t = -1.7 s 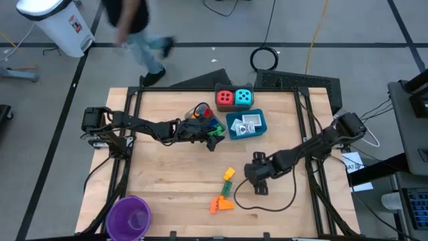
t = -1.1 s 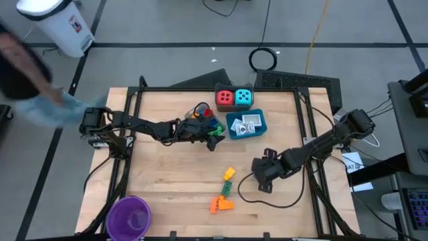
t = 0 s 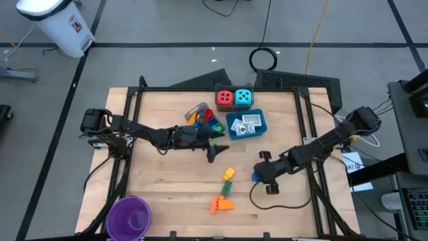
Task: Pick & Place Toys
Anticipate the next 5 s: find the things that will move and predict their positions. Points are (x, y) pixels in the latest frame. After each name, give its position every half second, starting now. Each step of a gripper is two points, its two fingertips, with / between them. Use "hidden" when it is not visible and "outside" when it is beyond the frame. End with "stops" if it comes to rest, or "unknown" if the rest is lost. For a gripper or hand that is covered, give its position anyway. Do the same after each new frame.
blue toy block: (257, 177) (252, 176) (246, 176) (241, 175) (240, 171) (234, 157) (214, 122) (211, 124) (207, 126) stops
robot's left gripper: (225, 134)/(229, 146) (226, 149)/(229, 164) (241, 159)/(243, 176) (243, 165)/(243, 182) (241, 162)/(242, 177) (236, 154)/(237, 161) (209, 118)/(214, 122) (202, 115)/(213, 125) (210, 132)/(217, 145) (221, 165)/(224, 181) (224, 159)/(227, 176)
robot's right gripper: (257, 180)/(257, 176) (244, 182)/(243, 178) (238, 180)/(237, 176) (238, 178)/(237, 173) (235, 175)/(235, 170) (239, 174)/(239, 164) (249, 172)/(248, 162) (248, 173)/(247, 162) (249, 173)/(248, 163) (244, 177)/(242, 167) (231, 176)/(228, 164)

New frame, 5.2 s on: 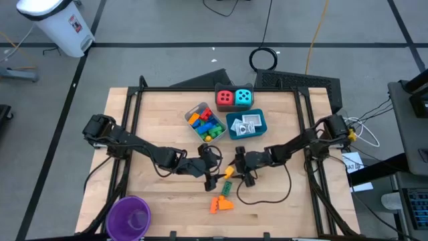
yellow toy block: (229, 173) (227, 175) (229, 174) (239, 177) (237, 177) (236, 175) (231, 163) (213, 132) hidden hidden (196, 118)
robot's left gripper: (223, 158)/(227, 174) (223, 158)/(227, 174) (223, 159)/(227, 174) (229, 162)/(232, 178) (236, 167)/(237, 185) (235, 165)/(237, 182) (233, 161)/(235, 168) (209, 125)/(214, 129) (194, 115)/(201, 118) (197, 122)/(209, 131) (204, 134)/(215, 147)
robot's right gripper: (231, 176)/(228, 166) (229, 176)/(228, 171) (229, 175)/(228, 171) (239, 177)/(238, 172) (239, 176)/(238, 172) (238, 177)/(237, 173) (238, 176)/(237, 168) (241, 181)/(238, 168) (241, 180)/(238, 168) (241, 180)/(239, 168) (235, 197)/(231, 185)

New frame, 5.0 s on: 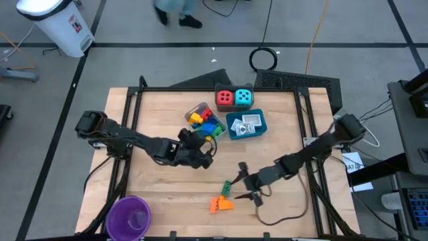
green toy block: (227, 188) (227, 185) (231, 181) (238, 173) (243, 169) (244, 167) (243, 165) (242, 164) (239, 164) (239, 163) hidden
robot's left gripper: (204, 134)/(215, 147) (209, 136)/(219, 149) (210, 137)/(219, 151) (222, 148)/(230, 162) (233, 152)/(238, 168) (235, 156)/(238, 174) (238, 148)/(241, 167) (239, 152)/(240, 172) (238, 154)/(239, 171) (238, 157)/(238, 162) (209, 123)/(212, 126)
robot's right gripper: (235, 197)/(231, 185) (229, 193)/(225, 183) (231, 185)/(230, 182) (241, 172)/(240, 170) (245, 168)/(245, 166) (245, 168)/(245, 166) (246, 169)/(245, 167) (244, 165)/(244, 163) (242, 165)/(242, 163) (242, 165)/(241, 162) (248, 168)/(246, 159)

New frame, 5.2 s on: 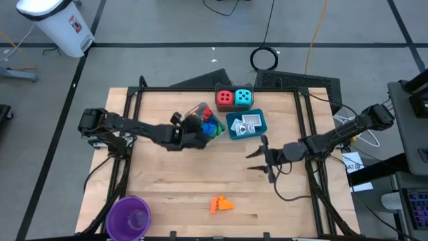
orange sloped toy block: (225, 204) (225, 204) (225, 204) (225, 204) (225, 204) (228, 196) (239, 169) (243, 165) (243, 165) (241, 160) (239, 155)
long dark orange toy block: (214, 206) (214, 206) (214, 206) (214, 206) (214, 206) (206, 216) (199, 230) stops
robot's left gripper: (199, 119)/(202, 121) (198, 120)/(207, 127) (200, 119)/(210, 127) (211, 115)/(221, 121) (218, 119)/(226, 128) (223, 127)/(230, 135) (224, 141)/(228, 152) (222, 143)/(226, 154) (223, 140)/(227, 151) (222, 140)/(227, 152) (231, 145)/(236, 156)
robot's right gripper: (247, 167)/(246, 159) (246, 168)/(245, 159) (242, 210)/(236, 197) (232, 213)/(228, 198) (229, 208)/(227, 200) (226, 194)/(226, 194) (238, 164)/(238, 164) (246, 164)/(245, 162) (244, 174)/(243, 158) (242, 167)/(242, 158) (237, 159)/(237, 149)

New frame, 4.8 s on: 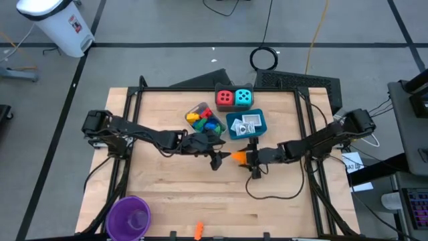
orange sloped toy block: (239, 157) (238, 152) (237, 147) (222, 132) (203, 114) hidden (195, 122) stops
robot's left gripper: (225, 142)/(230, 153) (237, 146)/(242, 156) (240, 147)/(242, 152) (225, 128)/(229, 132) (199, 114)/(204, 117) (193, 116)/(199, 119) (193, 117)/(206, 126) (206, 177)/(209, 192) (196, 213)/(195, 229) (197, 212)/(196, 228) (200, 231)/outside
robot's right gripper: (239, 164)/(238, 154) (236, 158)/(238, 148) (237, 157)/(239, 147) (237, 161)/(241, 144) (237, 161)/(241, 145) (236, 162)/(240, 145) (236, 164)/(239, 147) (236, 163)/(239, 147) (234, 159)/(238, 142) (233, 163)/(236, 146) (233, 163)/(235, 146)

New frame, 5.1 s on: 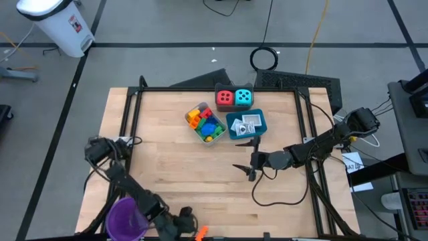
long dark orange toy block: (201, 234) (201, 234) (204, 231) (218, 219) (220, 219) (221, 218) (220, 202) (216, 167) (211, 132) (209, 119) (210, 119)
robot's left gripper: (198, 233)/outside outside (197, 239)/(197, 240) (211, 219)/(211, 220) (217, 211)/(216, 221) (221, 212)/(217, 224) (223, 213)/(221, 218) (206, 139)/(208, 143) (202, 108)/(205, 111) (203, 111)/(210, 117) (184, 111)/(190, 122)
robot's right gripper: (233, 163)/(235, 146) (233, 163)/(235, 146) (233, 163)/(235, 146) (233, 163)/(235, 146) (233, 163)/(235, 146) (233, 163)/(236, 146) (233, 163)/(236, 146) (233, 163)/(236, 146) (233, 163)/(236, 146) (234, 163)/(236, 146) (242, 161)/(245, 144)

